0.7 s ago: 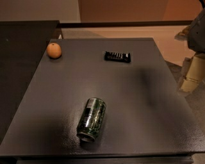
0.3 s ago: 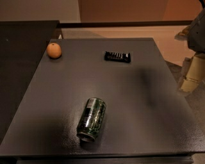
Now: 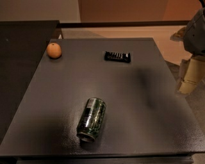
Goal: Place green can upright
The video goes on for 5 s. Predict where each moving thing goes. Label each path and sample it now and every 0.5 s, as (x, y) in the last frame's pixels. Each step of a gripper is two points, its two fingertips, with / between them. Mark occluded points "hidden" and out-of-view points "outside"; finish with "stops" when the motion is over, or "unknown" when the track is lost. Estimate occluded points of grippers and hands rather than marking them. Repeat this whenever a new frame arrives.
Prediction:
green can: (92, 119) (92, 119) (92, 119) (92, 119) (92, 119) (92, 119) (92, 119) (92, 116) (92, 112) (91, 98) (91, 85)
robot gripper: (171, 39)/(178, 95) (144, 47)/(167, 105) (115, 59)/(152, 114) (89, 76)/(139, 124) (72, 98)/(133, 135) (65, 115)/(126, 142) (63, 124)/(115, 143) (70, 121)/(109, 136) (76, 118)/(102, 129) (73, 101)/(98, 116) (73, 83)/(95, 102)

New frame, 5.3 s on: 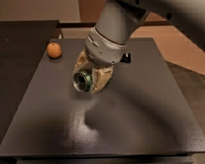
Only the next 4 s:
green can: (93, 78) (99, 78) (106, 78) (111, 79) (113, 82) (112, 85) (112, 86) stops
robot gripper: (74, 73)/(92, 93) (84, 69)/(94, 89) (93, 66)/(96, 85) (101, 66)/(100, 83) (105, 67)/(104, 84) (107, 69)/(105, 88) (107, 70)/(106, 90) (108, 71)/(108, 91) (108, 71)/(110, 92)

